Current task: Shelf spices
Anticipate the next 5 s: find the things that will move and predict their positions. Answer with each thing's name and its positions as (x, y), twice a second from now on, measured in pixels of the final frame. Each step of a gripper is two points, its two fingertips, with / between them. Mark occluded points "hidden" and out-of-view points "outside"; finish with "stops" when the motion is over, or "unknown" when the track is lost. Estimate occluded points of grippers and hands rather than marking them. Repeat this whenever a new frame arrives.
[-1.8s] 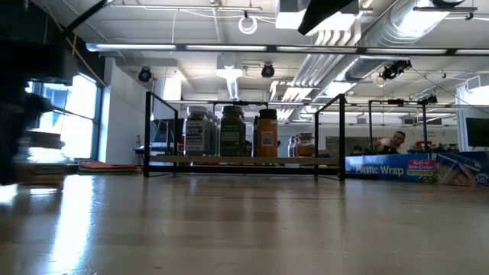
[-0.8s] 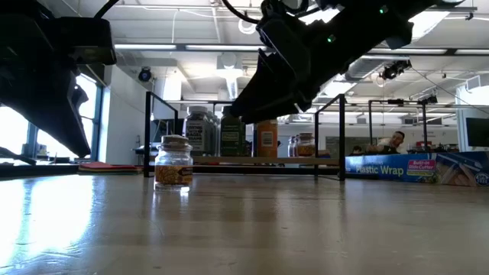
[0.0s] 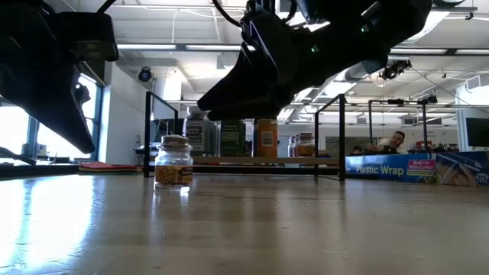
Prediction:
small glass spice jar: (173, 163) (173, 163) (173, 163) (173, 162) (172, 162) (172, 163) (176, 162) (180, 161) (244, 128) (290, 114) (296, 127)
robot's left gripper: (93, 152)/(91, 151) (93, 152)/(91, 151) (99, 147)/(96, 146) (104, 142)/(102, 139) (104, 142)/(102, 139) (104, 142)/(102, 139) (104, 142)/(102, 139) (104, 142)/(102, 139) (104, 142)/(102, 139) (105, 141)/(104, 138) (107, 139)/(106, 136)
robot's right gripper: (201, 106)/(210, 116) (189, 91)/(198, 103) (159, 118)/(171, 123) (154, 145)/(164, 147) (153, 142)/(161, 144) (149, 133)/(158, 139) (154, 145)/(163, 145) (161, 155)/(167, 154) (226, 104)/(230, 103) (292, 119)/(297, 115) (287, 130)/(293, 128)

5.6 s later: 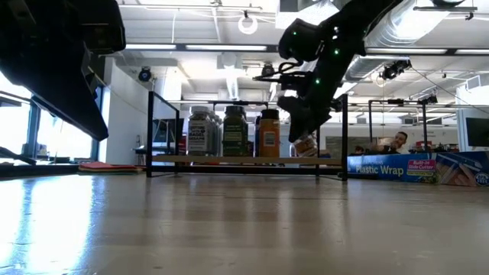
small glass spice jar: (303, 143) (306, 142) (310, 142) (314, 142) (319, 143) (322, 143) (325, 143) stops
black metal and wood spice rack: (247, 137) (249, 137) (251, 137) (253, 137) (256, 137) (259, 137) stops
robot's left gripper: (106, 139)/(105, 135) (108, 136)/(107, 132) (108, 136)/(107, 132) (108, 136)/(107, 132) (108, 136)/(107, 132) (110, 135)/(108, 131) (110, 134)/(108, 130) (110, 134)/(108, 130) (120, 124)/(117, 119) (153, 130)/(154, 130) (166, 140)/(166, 140)
robot's right gripper: (291, 142)/(299, 140) (293, 141)/(302, 138) (297, 143)/(305, 139) (298, 140)/(309, 135) (299, 105)/(307, 103) (317, 135)/(318, 134) (319, 134)/(320, 133) (323, 125)/(324, 124) (329, 129)/(330, 128) (312, 76)/(314, 77) (329, 25)/(330, 28)

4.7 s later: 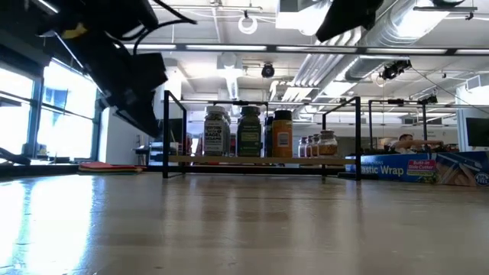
robot's left gripper: (159, 136)/(159, 136) (166, 141)/(166, 141) (163, 142)/(163, 142) (149, 126)/(149, 126) (124, 38)/(124, 38) (132, 34)/(132, 34) (135, 62)/(135, 62) (134, 82)/(134, 82) (133, 67)/(133, 67) stops
robot's right gripper: (316, 41)/(317, 44) (342, 32)/(343, 35) (355, 63)/(356, 65) (380, 47)/(380, 49) (421, 12)/(417, 19) outside/(416, 4) (400, 35)/(396, 39) (397, 55)/(393, 59) (396, 54)/(393, 58) (385, 62)/(383, 66) (384, 63)/(382, 66)

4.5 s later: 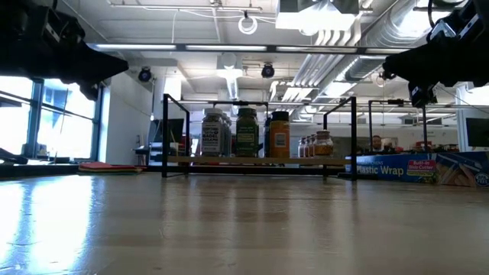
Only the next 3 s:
robot's left gripper: (130, 67)/(130, 67) (131, 69)/(131, 68) (118, 58)/(117, 57) stops

